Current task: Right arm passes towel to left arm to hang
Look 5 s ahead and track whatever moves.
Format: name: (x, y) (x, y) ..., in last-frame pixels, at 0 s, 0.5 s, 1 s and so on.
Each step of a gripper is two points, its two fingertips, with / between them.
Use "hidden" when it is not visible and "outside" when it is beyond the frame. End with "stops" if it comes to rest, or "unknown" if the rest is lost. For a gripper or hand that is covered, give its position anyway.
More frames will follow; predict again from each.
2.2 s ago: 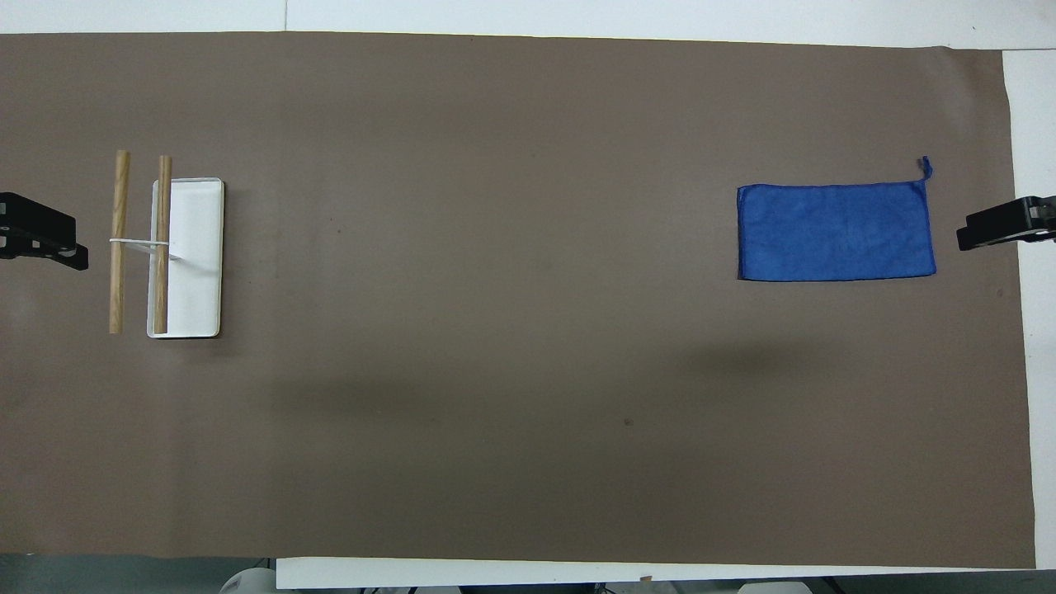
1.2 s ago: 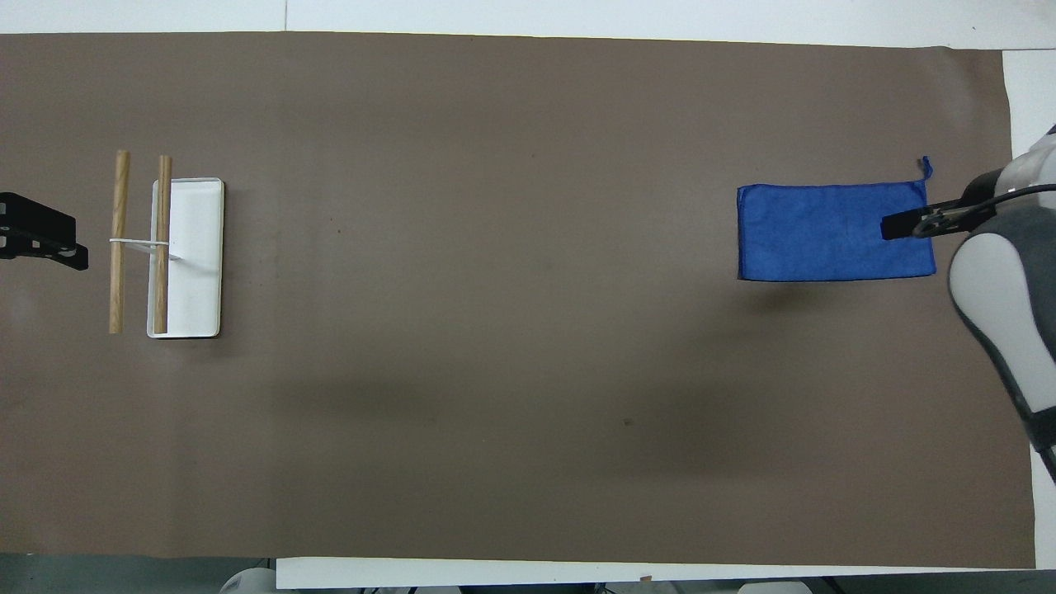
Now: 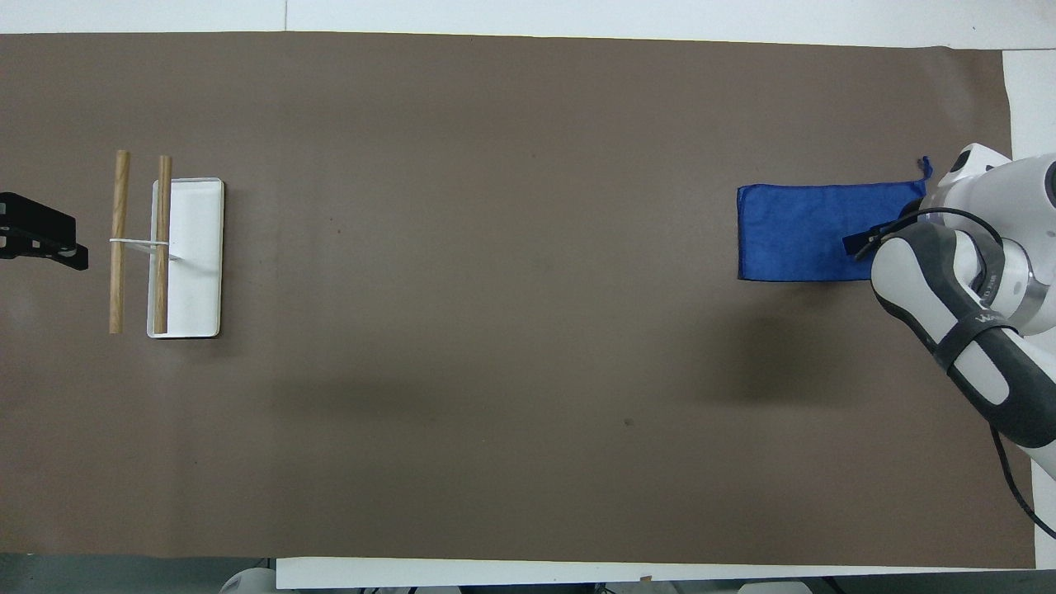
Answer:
blue towel: (835, 231) (835, 231) (830, 234) (799, 239) (723, 261) (580, 269) (442, 255) (373, 242) stops
robot's left gripper: (74, 257)/outside (74, 257)/outside (74, 257)/outside (74, 257)/outside (74, 257)/outside (75, 259)/outside (165, 206)/(115, 277) (274, 192)/(282, 272) (297, 185)/(320, 264) (317, 188)/(336, 245) (331, 215)/(332, 217)
robot's right gripper: (899, 230)/(847, 245) (891, 233)/(843, 247) (865, 237)/(855, 240) (845, 240)/(837, 242) (764, 249)/(755, 247) (592, 252)/(584, 244) (465, 241)/(460, 230) (393, 230)/(390, 217) stops

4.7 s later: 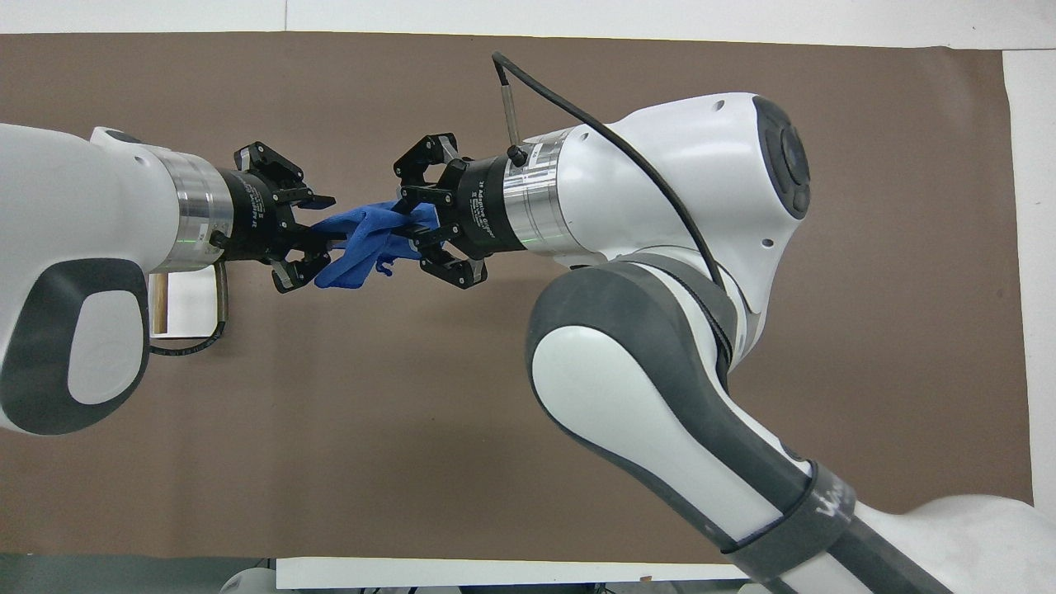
blue towel: (368, 241) (368, 239) (358, 237) (305, 227) (252, 227) (183, 223) (139, 216) (132, 216) (117, 219) (134, 231) (144, 239)
robot's left gripper: (325, 201)/(336, 235) (331, 213)/(332, 215) (331, 210)/(332, 212) (282, 185)/(282, 187) (191, 196)/(191, 198) (112, 193)/(113, 195) (57, 179)/(57, 181) (49, 180)/(49, 182) (27, 169)/(27, 170) (41, 191)/(41, 194) (59, 222)/(59, 228)
robot's right gripper: (393, 229)/(390, 216) (393, 229)/(390, 216) (402, 241)/(390, 200) (540, 244)/(480, 191) (778, 195)/(707, 186) (986, 197)/(901, 196) (1009, 210)/(922, 210) (1003, 215)/(917, 216) (1003, 217)/(917, 217) stops

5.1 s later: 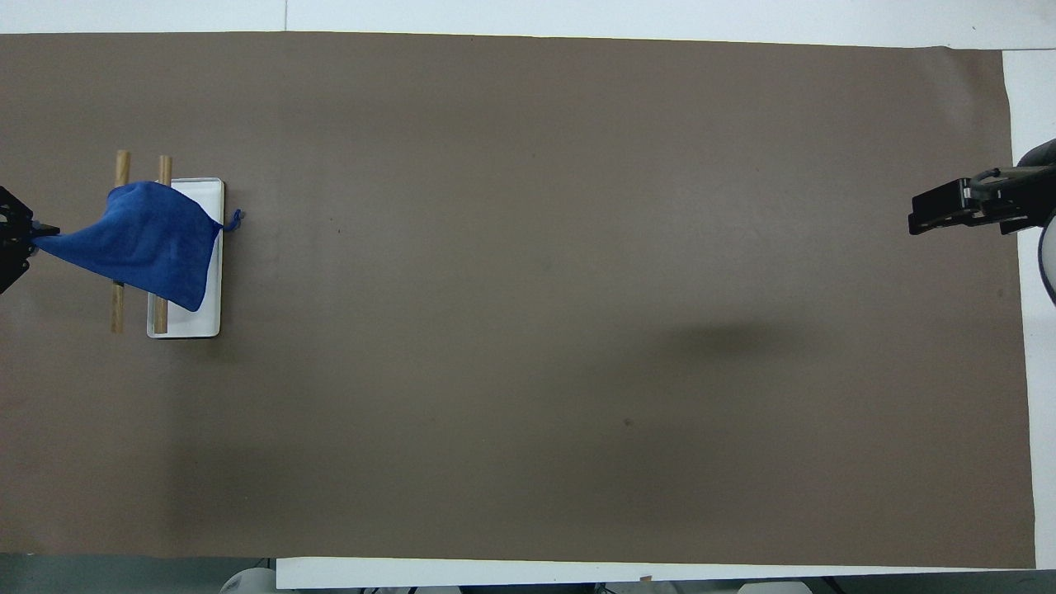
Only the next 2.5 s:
robot's left gripper: (47, 225)/(46, 233) outside outside (59, 240)/outside (72, 261)/outside (72, 257)/outside

